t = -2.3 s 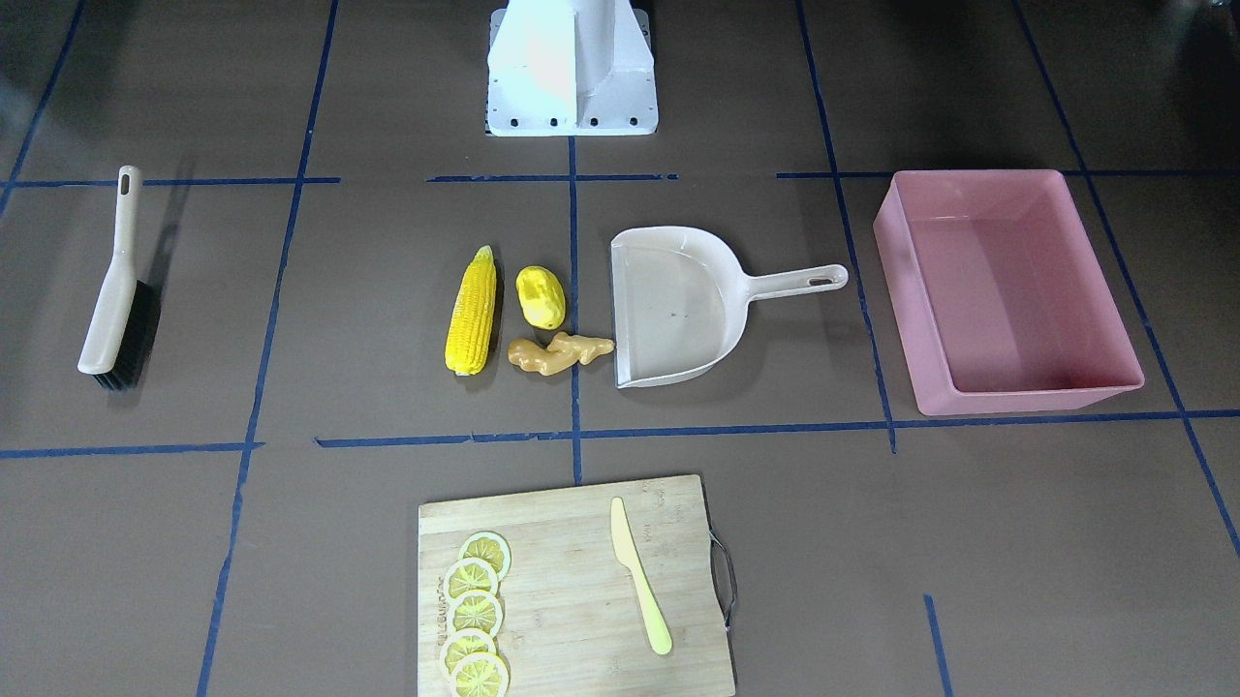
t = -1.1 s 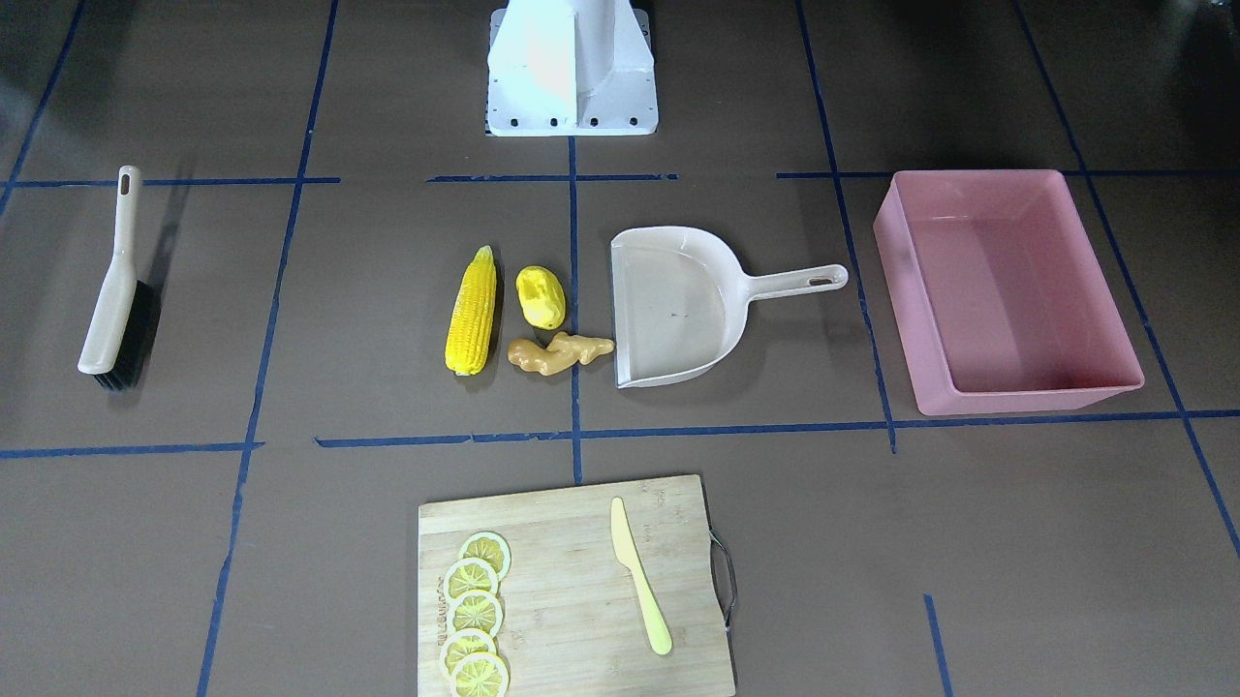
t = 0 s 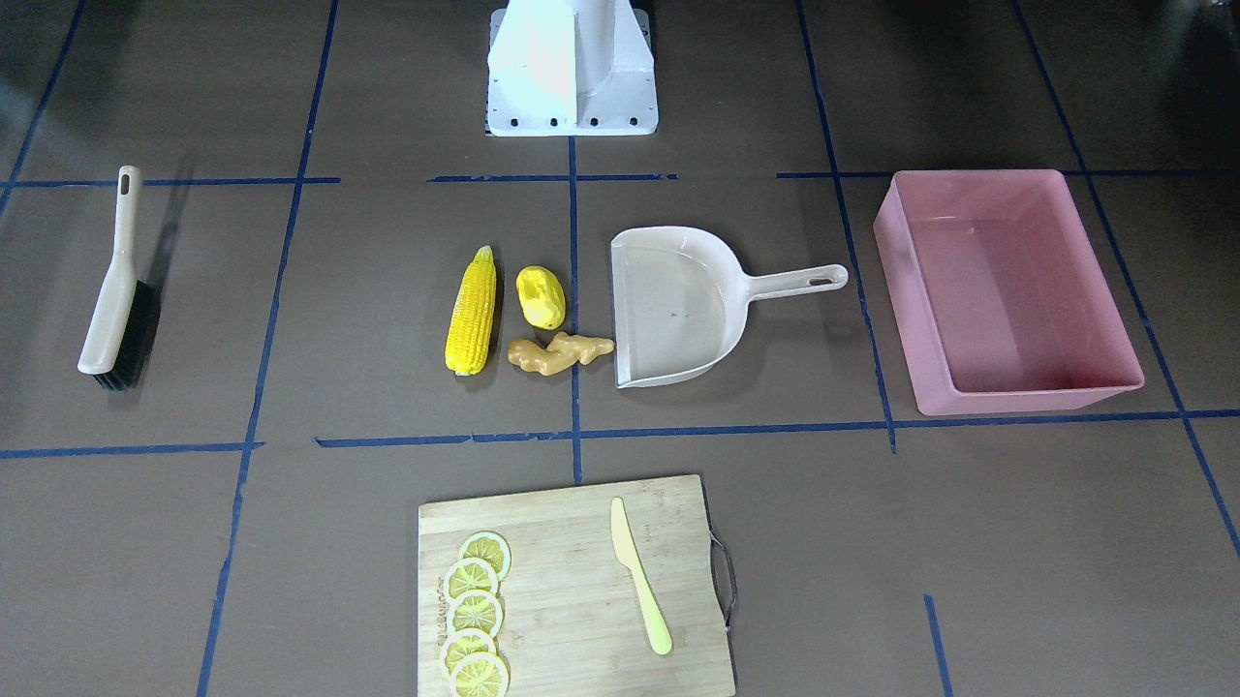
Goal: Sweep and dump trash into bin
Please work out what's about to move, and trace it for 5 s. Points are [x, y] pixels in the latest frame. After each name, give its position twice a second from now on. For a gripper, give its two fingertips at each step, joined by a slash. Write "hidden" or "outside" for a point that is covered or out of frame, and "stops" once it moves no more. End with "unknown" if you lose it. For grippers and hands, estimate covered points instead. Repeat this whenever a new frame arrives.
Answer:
robot's left gripper: outside outside/[1192, 238] [1147, 276]/[1069, 221] [972, 275]/[914, 211] [914, 271]/[862, 204] [892, 274]/[842, 205] [887, 273]/[838, 204] [883, 273]/[835, 203] stops
robot's right gripper: outside outside outside outside outside [101, 247]/[32, 242] [147, 233]/[78, 229] [157, 228]/[90, 223] [160, 230]/[106, 227] [156, 228]/[138, 227] [153, 215]/[134, 215]

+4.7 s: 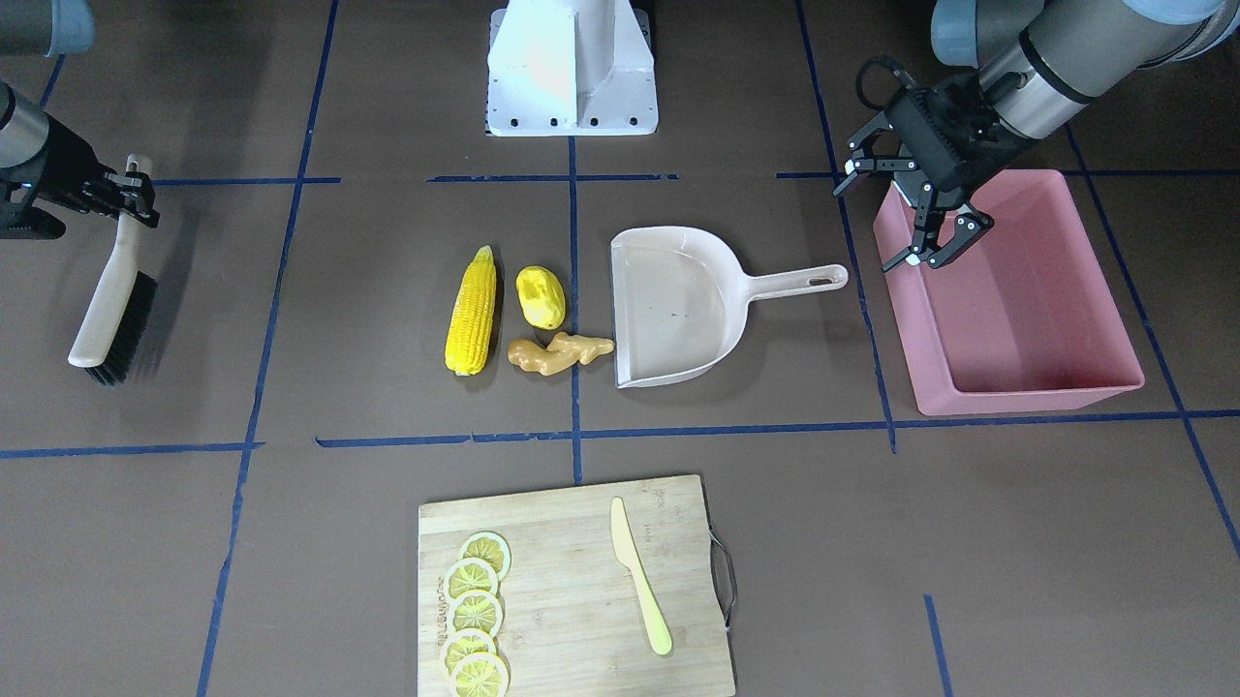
white hand brush with black bristles: [116, 287] [128, 292] [140, 297] [151, 299] [157, 296] [159, 296] [160, 296] [184, 293] [216, 290] [255, 285] [327, 275]
robot's left gripper: [882, 274]/[835, 204] [857, 269]/[822, 199] [787, 263]/[768, 198] [789, 288]/[779, 228] [786, 311]/[778, 253] [781, 324]/[774, 266] [783, 323]/[777, 275] [785, 319]/[781, 293] stops
robot's right gripper: [157, 221]/[138, 221] [157, 218]/[138, 218] [183, 232]/[163, 233] [195, 226]/[176, 228] [202, 225]/[183, 227] [204, 225]/[185, 227] [204, 225]/[185, 227] [204, 225]/[184, 227] [214, 222]/[195, 224] [285, 214]/[264, 215] [343, 196]/[322, 196]

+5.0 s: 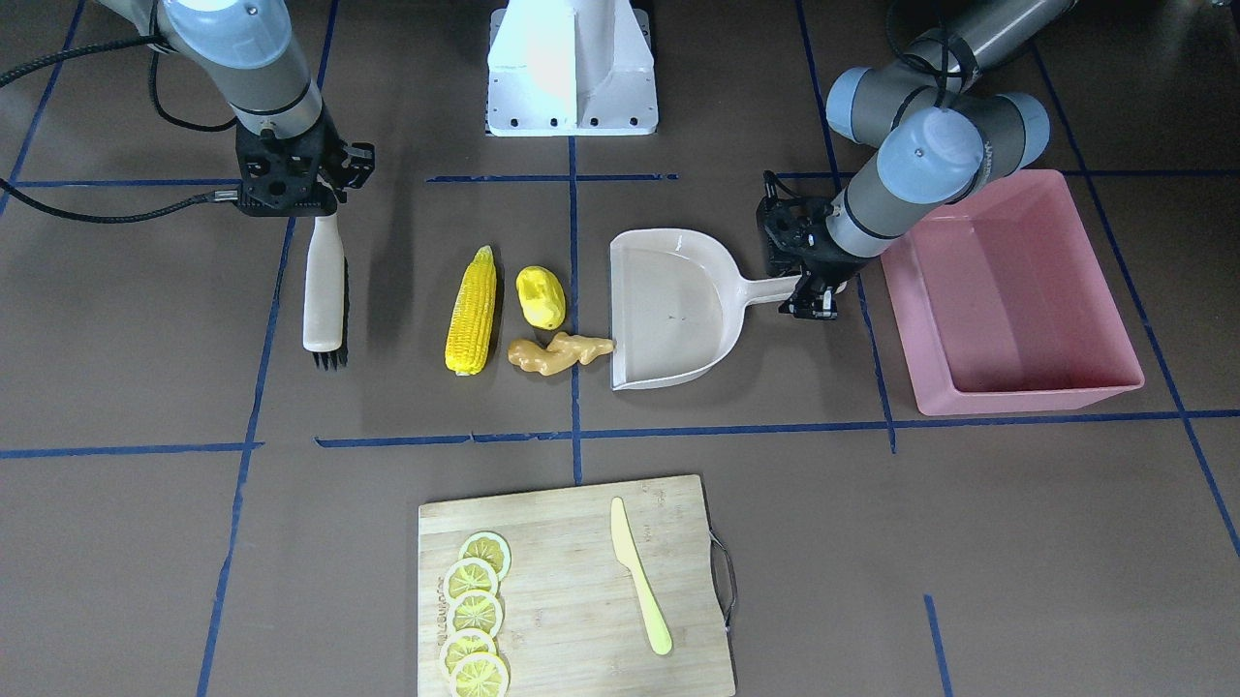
white hand brush with black bristles: [325, 275] [360, 276] [385, 276] [390, 275] [395, 274] [408, 278] [440, 284] [492, 284] [544, 283] [583, 284] [608, 286]
yellow corn cob: [471, 312] [471, 312] [471, 312] [471, 312] [471, 312] [471, 312] [485, 312] [530, 312] [576, 312] [612, 311] [636, 310]
yellow oval potato: [541, 296] [541, 296] [541, 296] [541, 296] [541, 296] [541, 296] [551, 296] [585, 294] [619, 293] [645, 290] [663, 286]
tan ginger root: [558, 352] [558, 352] [558, 352] [558, 352] [558, 352] [558, 352] [569, 351] [607, 347] [644, 343] [671, 341] [685, 341]
robot's right gripper: [342, 196]/[321, 196] [371, 186]/[350, 186] [390, 206]/[370, 206] [389, 206]/[369, 206] [400, 200]/[381, 200] [409, 200]/[390, 198] [446, 214]/[428, 213] [491, 212]/[473, 211] [544, 213]/[526, 212] [591, 209]/[573, 208] [621, 215]/[603, 215]

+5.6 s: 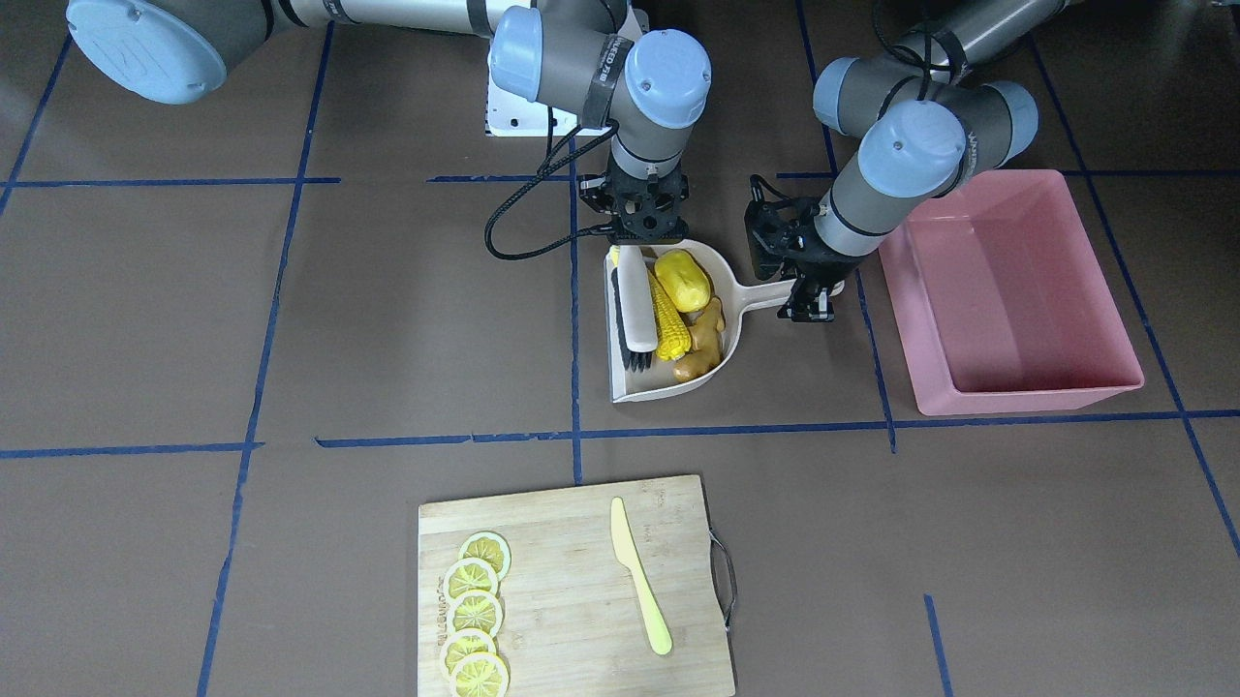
white hand brush with black bristles: [635, 288] [625, 291] [614, 294] [600, 295] [587, 296] [528, 284] [452, 268] [372, 249] [300, 235] [257, 245] [215, 254]
beige dustpan: [692, 316] [692, 316] [692, 316] [681, 305] [669, 295] [660, 282] [652, 269] [646, 258] [679, 249] [791, 234] [903, 219]
yellow corn cob: [663, 308] [657, 310] [651, 312] [639, 302] [627, 293] [616, 278] [605, 261] [597, 248] [630, 237] [741, 223] [853, 209]
yellow oval potato: [682, 281] [678, 282] [674, 283] [666, 273] [657, 264] [647, 251] [637, 236] [630, 225] [662, 213] [773, 195] [883, 178]
tan ginger root: [701, 341] [700, 340] [699, 339] [689, 330] [679, 322] [669, 310] [660, 297] [655, 288] [693, 281] [814, 271] [934, 261]
robot's left gripper: [780, 322]/[776, 300] [780, 322]/[776, 300] [779, 321]/[775, 300] [774, 320]/[771, 298] [758, 311]/[756, 289] [746, 297]/[744, 275] [732, 282]/[731, 259] [724, 270]/[722, 247] [748, 266]/[744, 241] [882, 250]/[875, 222] [1022, 217]/[1008, 189]
robot's right gripper: [634, 215]/[616, 215] [636, 211]/[618, 211] [620, 217]/[601, 218] [602, 216]/[582, 216] [597, 219]/[577, 219] [580, 205]/[559, 205] [488, 181]/[466, 181] [411, 175]/[388, 174] [334, 161]/[311, 160] [269, 173]/[246, 173] [256, 178]/[233, 177]

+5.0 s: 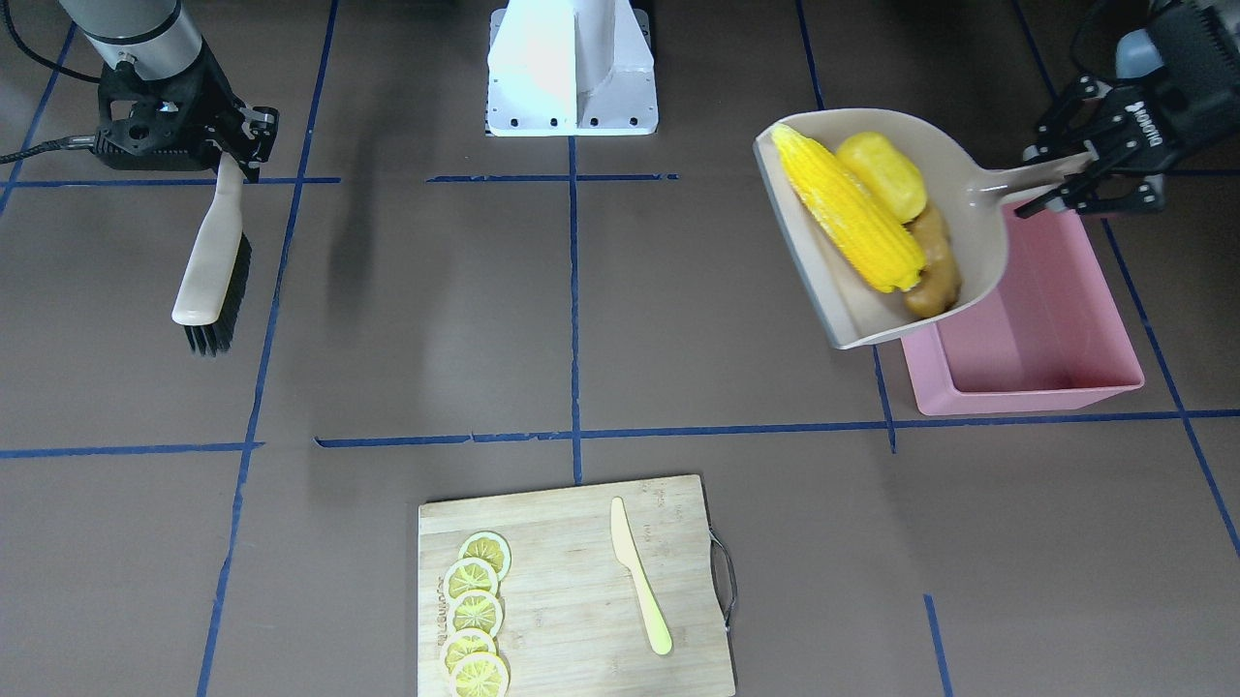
white hand brush with black bristles: [215, 254] [213, 255] [211, 255] [210, 255] [210, 254] [208, 254] [206, 255] [203, 256] [197, 257] [175, 261] [133, 268]
beige dustpan: [899, 219] [1010, 219] [1095, 220] [1118, 226] [1140, 231] [1159, 226] [1174, 208] [1185, 194] [1183, 199] [1129, 207] [1013, 219]
yellow corn cob: [849, 209] [962, 212] [1050, 217] [1077, 226] [1105, 235] [1095, 259] [1037, 301] [988, 338] [979, 343] stops
yellow oval potato: [880, 178] [983, 176] [1063, 177] [1087, 186] [1110, 194] [1097, 208] [1038, 226] [983, 244] [952, 254] [936, 259] [936, 259]
tan ginger root: [930, 261] [1050, 258] [1143, 254] [1170, 250] [1198, 246] [1172, 251] [1081, 267] [1004, 280] [992, 275] stops
robot's left gripper: [1017, 218]/[1003, 190] [1141, 191]/[1121, 165] [1217, 189]/[1191, 166] outside/[1229, 177] outside/[1235, 164] outside outside outside outside outside [1209, 141]/[1180, 120]
robot's right gripper: [257, 178]/[233, 177] [254, 179]/[231, 178] [254, 179]/[230, 178] [253, 177]/[229, 177] [253, 177]/[229, 177] [252, 178]/[228, 177] [246, 180]/[222, 179] [245, 180]/[221, 179] [244, 179]/[221, 179] [214, 181]/[190, 180] [172, 190]/[148, 190]

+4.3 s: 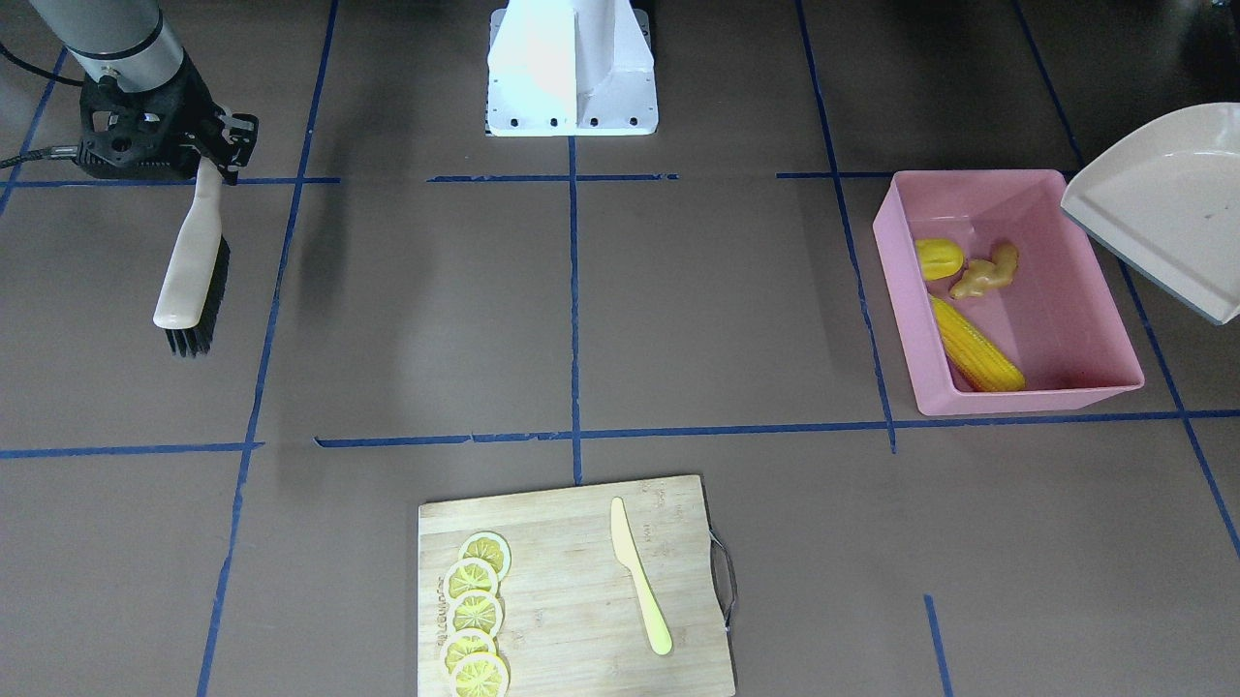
white hand brush with black bristles: [194, 257] [152, 265] [111, 272] [75, 279] [74, 282] [80, 281] [88, 279] stops
beige dustpan: [1182, 201] [1066, 214] [950, 226] [842, 239] [774, 257] [746, 263] [732, 265] [717, 267] [696, 269] [678, 272] [674, 275]
robot's left gripper: outside outside [1092, 158]/[1068, 135] [959, 195]/[942, 172] [876, 231]/[863, 207] [849, 239]/[837, 215] [830, 251]/[821, 227] [816, 248]/[808, 224] [792, 250]/[787, 227] [761, 283]/[758, 261] [746, 284]/[743, 261]
robot's right gripper: [234, 180]/[211, 179] [192, 183]/[167, 182] [147, 206]/[125, 206] [123, 213]/[103, 211] [119, 219]/[99, 217] [121, 217]/[101, 215] [121, 219]/[96, 216] [135, 220]/[71, 211] [134, 221]/[66, 212] [126, 219]/[57, 211] [113, 220]/[44, 212]

